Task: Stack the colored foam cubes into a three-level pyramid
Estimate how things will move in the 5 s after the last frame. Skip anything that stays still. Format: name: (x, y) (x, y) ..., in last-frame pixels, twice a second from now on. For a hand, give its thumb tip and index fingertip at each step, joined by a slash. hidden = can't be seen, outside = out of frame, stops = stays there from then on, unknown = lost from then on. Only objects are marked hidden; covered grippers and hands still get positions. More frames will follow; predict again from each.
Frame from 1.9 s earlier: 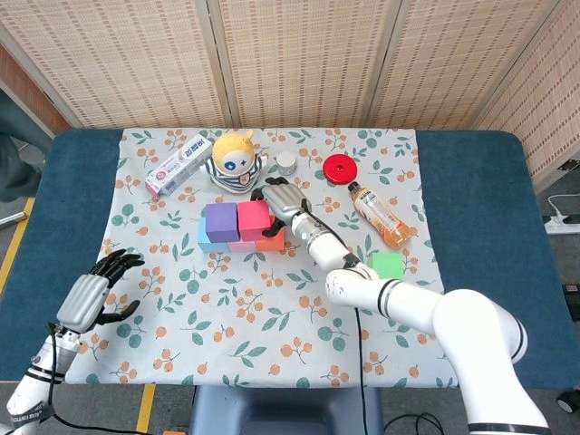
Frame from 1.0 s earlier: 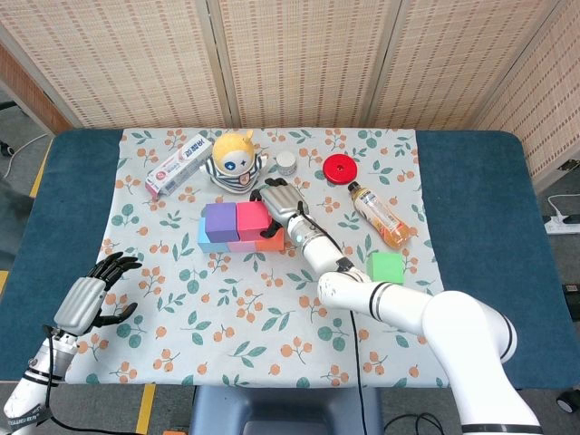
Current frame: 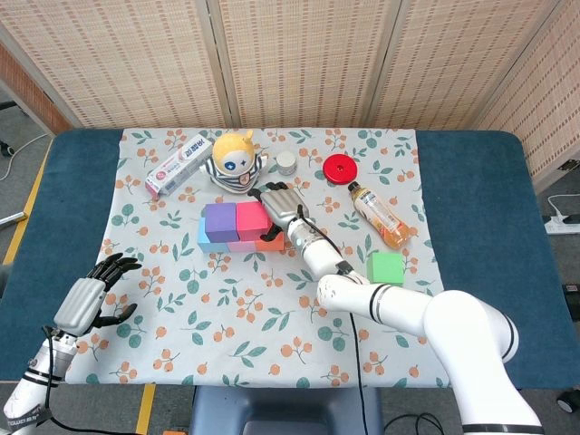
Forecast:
green foam cube: (385, 271) (385, 271) (385, 271) (385, 271) (383, 269) (374, 261) (312, 234) (252, 213) (234, 209) stops
left robot hand: (136, 304)/(141, 266) (134, 300)/(139, 261) (137, 296)/(142, 257) (144, 300)/(151, 261) (146, 303)/(152, 263) (150, 303)/(158, 264) (159, 301)/(168, 264) (156, 301)/(165, 263) (154, 301)/(161, 262) stops
right robot hand: (260, 237)/(247, 193) (275, 233)/(262, 181) (366, 249)/(357, 188) (393, 282)/(385, 225) (392, 288)/(381, 238) (380, 279)/(372, 239) (322, 252)/(308, 211) (262, 228)/(246, 189) (244, 223)/(227, 186) stops

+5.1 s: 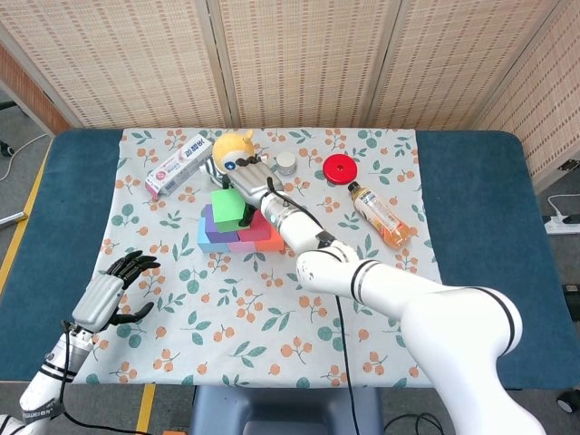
left robot hand: (152, 304)/(160, 265) (153, 304)/(160, 265) (153, 304)/(160, 265) (152, 304)/(159, 266) (151, 305)/(159, 266) (153, 304)/(161, 265) (168, 286)/(179, 247) (179, 283)/(192, 237) (185, 277)/(198, 232) (189, 276)/(202, 231) (191, 277)/(204, 233)
right robot hand: (239, 224)/(223, 188) (238, 223)/(222, 187) (238, 220)/(223, 184) (238, 221)/(224, 185) (236, 222)/(222, 186) (237, 223)/(220, 171) (289, 213)/(279, 155) (292, 218)/(289, 162) (280, 218)/(281, 164) (270, 222)/(271, 170) (267, 224)/(268, 172)

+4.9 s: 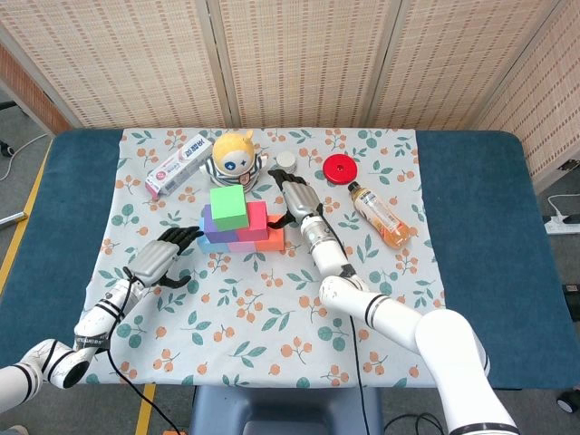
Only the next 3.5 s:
left robot hand: (190, 277)/(204, 233) (192, 278)/(206, 235) (180, 279)/(192, 234) (173, 288)/(184, 244) (184, 285)/(195, 241) (180, 280)/(188, 236) (141, 274)/(144, 227) (103, 272)/(98, 222)
right robot hand: (267, 224)/(268, 172) (267, 225)/(267, 172) (281, 222)/(279, 169) (294, 227)/(293, 176) (286, 231)/(283, 181) (286, 229)/(283, 178) (326, 226)/(326, 171) (381, 227)/(384, 166)

